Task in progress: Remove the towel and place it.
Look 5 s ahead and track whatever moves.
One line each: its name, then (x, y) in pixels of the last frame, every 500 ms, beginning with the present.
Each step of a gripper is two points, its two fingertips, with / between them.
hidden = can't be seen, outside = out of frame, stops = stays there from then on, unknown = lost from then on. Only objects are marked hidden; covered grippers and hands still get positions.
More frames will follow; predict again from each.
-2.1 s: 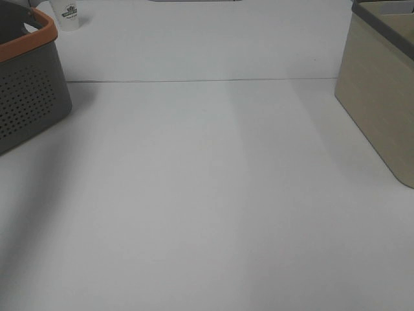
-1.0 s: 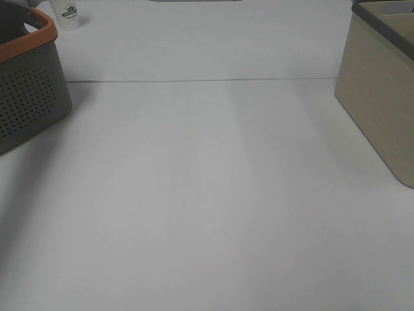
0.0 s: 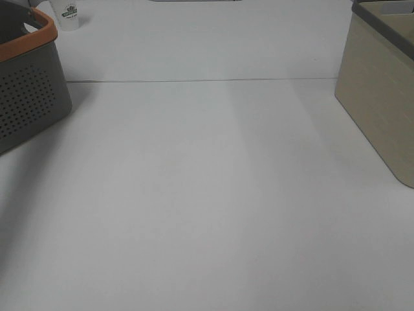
dark gray towel: hidden hidden hidden hidden hidden hidden hidden (65, 16) (102, 35) (133, 58) (144, 68)

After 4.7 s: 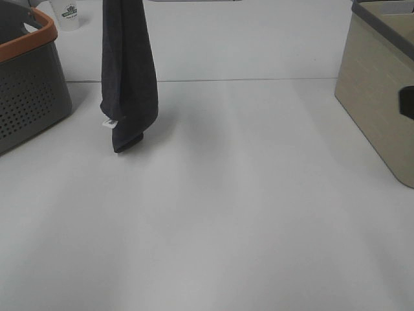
dark gray towel: (129, 70) (158, 67) (181, 64) (169, 65) (171, 66) (172, 66) (173, 66) (166, 64) (159, 62) (170, 61) (183, 59)
right gripper: outside outside (201, 117)/(230, 116) (143, 110)/(178, 109) (130, 107)/(171, 109) (140, 108)/(164, 110) (151, 109)/(158, 110) (167, 93)/(172, 96) (183, 77)/(186, 82) outside outside

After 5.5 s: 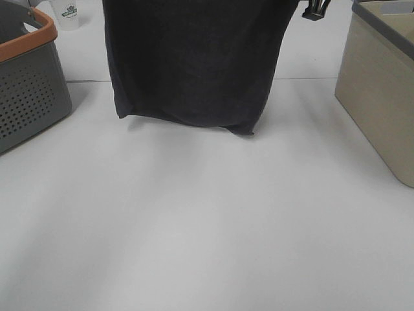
dark gray towel: (195, 57) (205, 41) (206, 54) (203, 82) (203, 116) (200, 143) (201, 157) stops
left gripper: outside outside outside (117, 66)/(115, 70) (115, 124)/(114, 127) (119, 151)/(111, 160) (133, 154)/(99, 183) (128, 116)/(88, 149) (106, 65)/(63, 96) outside outside
right gripper: outside outside outside (288, 62)/(292, 64) (280, 144)/(284, 147) (271, 187)/(283, 188) (270, 207)/(308, 208) (262, 181)/(301, 193) (251, 89)/(285, 108) (245, 10)/(274, 31) outside

